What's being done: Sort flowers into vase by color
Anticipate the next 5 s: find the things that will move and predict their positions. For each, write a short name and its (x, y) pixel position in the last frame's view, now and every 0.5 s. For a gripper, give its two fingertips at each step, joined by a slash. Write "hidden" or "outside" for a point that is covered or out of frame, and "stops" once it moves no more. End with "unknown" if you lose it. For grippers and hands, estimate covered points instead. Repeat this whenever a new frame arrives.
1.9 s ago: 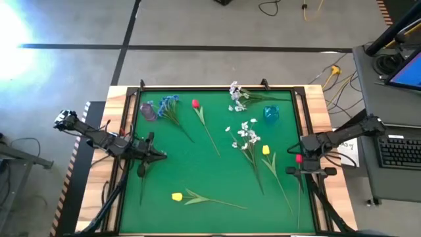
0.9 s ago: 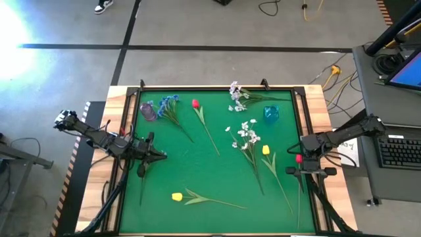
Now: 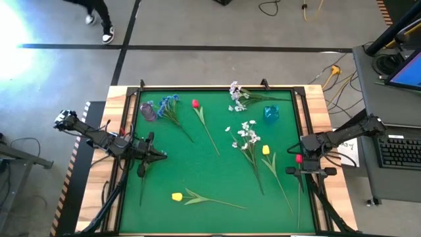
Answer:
robot's left gripper: (167, 158)/(167, 158) (167, 158)/(167, 158) (166, 155)/(166, 155) (147, 137)/(147, 137) (159, 135)/(159, 135) (171, 139)/(171, 139) (185, 144)/(185, 144) (189, 146)/(189, 146) stops
robot's right gripper: (319, 194)/(305, 194) (319, 194)/(304, 194) (288, 178)/(278, 167) (264, 153)/(260, 143) (257, 145)/(259, 137) (255, 145)/(257, 136) (251, 142)/(255, 135) (252, 148)/(259, 141) (249, 161)/(259, 153) (248, 165)/(256, 158) (248, 162)/(249, 161)

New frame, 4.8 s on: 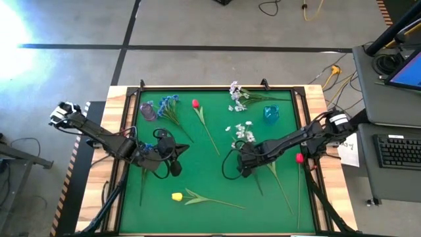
white flower bunch: (246, 147) (234, 145) (227, 113) (224, 106) (206, 99) (185, 89) (174, 86) (166, 85) (160, 84) (157, 84) (163, 66)
robot's left gripper: (189, 146)/(189, 146) (189, 146)/(189, 146) (190, 145)/(190, 145) (194, 157)/(194, 157) (174, 140)/(174, 140) (158, 124)/(158, 124) (156, 122)/(156, 122) (152, 113)/(155, 120) (148, 110)/(151, 117) stops
robot's right gripper: (248, 164)/(252, 161) (246, 160)/(246, 159) (230, 130)/(230, 129) (218, 125)/(218, 124) (192, 110)/(192, 109) (173, 98)/(173, 98) (162, 101)/(162, 100) (159, 94)/(159, 94) (153, 91)/(153, 90) (154, 91)/(154, 91) (162, 82)/(162, 81)

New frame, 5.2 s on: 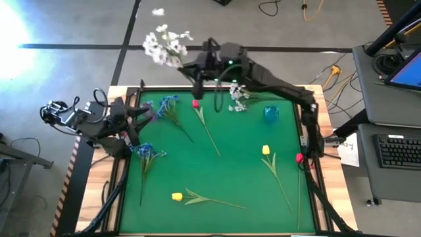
white flower bunch: (167, 53) (215, 64) (269, 67) (286, 72) (285, 75) (281, 78) (277, 85) (274, 87) stops
robot's left gripper: (151, 110)/(154, 117) (163, 118)/(167, 126) (168, 120)/(172, 127) (170, 121)/(174, 129) (171, 122)/(175, 130) (171, 122)/(175, 130) (174, 124)/(178, 131) (177, 126)/(182, 132) (179, 133)/(186, 139) (169, 148)/(177, 154) (153, 160)/(162, 166)
robot's right gripper: (178, 75)/(178, 74) (220, 76)/(220, 75) (257, 82)/(257, 82) (274, 84)/(274, 84) (277, 85)/(277, 85) (275, 90)/(275, 89) (272, 94)/(278, 92) (271, 99)/(282, 95) (273, 107)/(283, 104) (272, 115)/(281, 112) (270, 121)/(278, 119)

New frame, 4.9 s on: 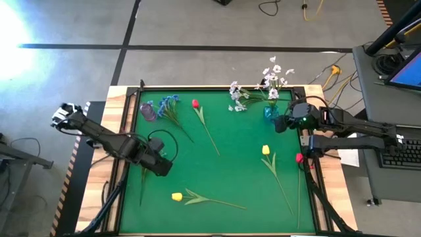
blue flower bunch: (145, 163) (145, 163) (144, 163) (143, 164) (145, 165) (150, 165) (155, 165) (176, 146) (168, 108) (134, 74) (126, 74)
robot's left gripper: (155, 158)/(164, 164) (146, 164)/(157, 169) (142, 164)/(153, 168) (141, 165)/(151, 170) (139, 165)/(150, 169) (144, 167)/(150, 170) (152, 169)/(152, 169) (180, 151)/(180, 151) (162, 97)/(162, 97) (138, 77)/(138, 77) (129, 79)/(129, 79)
robot's right gripper: (270, 121)/(278, 118) (270, 121)/(277, 119) (267, 123)/(275, 120) (266, 122)/(274, 119) (266, 122)/(273, 119) (265, 122)/(273, 119) (265, 123)/(272, 120) (262, 123)/(269, 119) (260, 121)/(266, 117) stops

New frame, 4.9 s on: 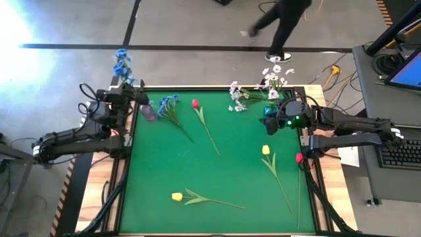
blue flower bunch: (126, 74) (130, 76) (130, 76) (132, 76) (129, 78) (138, 85) (141, 89) stops
robot's left gripper: (128, 78)/(128, 78) (131, 81)/(131, 81) (132, 81)/(132, 81) (134, 81)/(134, 81) (130, 82)/(136, 83) (132, 87)/(144, 89) (138, 92)/(150, 95) (136, 91)/(148, 95) (157, 108)/(165, 115) (164, 125)/(170, 134) (169, 150)/(172, 161)
robot's right gripper: (259, 120)/(265, 116) (259, 119)/(265, 115) (259, 119)/(265, 115) (259, 120)/(265, 116) (259, 121)/(265, 117) (259, 121)/(265, 117) (259, 121)/(265, 118) (255, 131)/(261, 128) (258, 153)/(264, 149) (269, 167)/(276, 162) (271, 170)/(278, 164)

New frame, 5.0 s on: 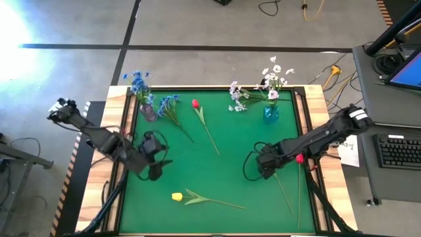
yellow tulip: (272, 169) (272, 169) (269, 169) (246, 163) (223, 157) (224, 158) (224, 157) (196, 134) (169, 111) (141, 88) (136, 82)
robot's left gripper: (169, 150)/(172, 161) (168, 161)/(170, 174) (170, 162)/(172, 174) (186, 161)/(187, 175) (208, 162)/(208, 176) (221, 159)/(221, 170) (222, 161)/(222, 161) (222, 161)/(222, 161) (201, 135)/(201, 135) (153, 92)/(153, 92) (141, 88)/(141, 88)
robot's right gripper: (271, 170)/(278, 164) (270, 170)/(274, 167) (269, 169)/(270, 168) (237, 168)/(237, 168) (219, 162)/(219, 161) (218, 161)/(218, 160) (218, 160)/(218, 160) (218, 161)/(218, 159) (222, 153)/(223, 143) stops

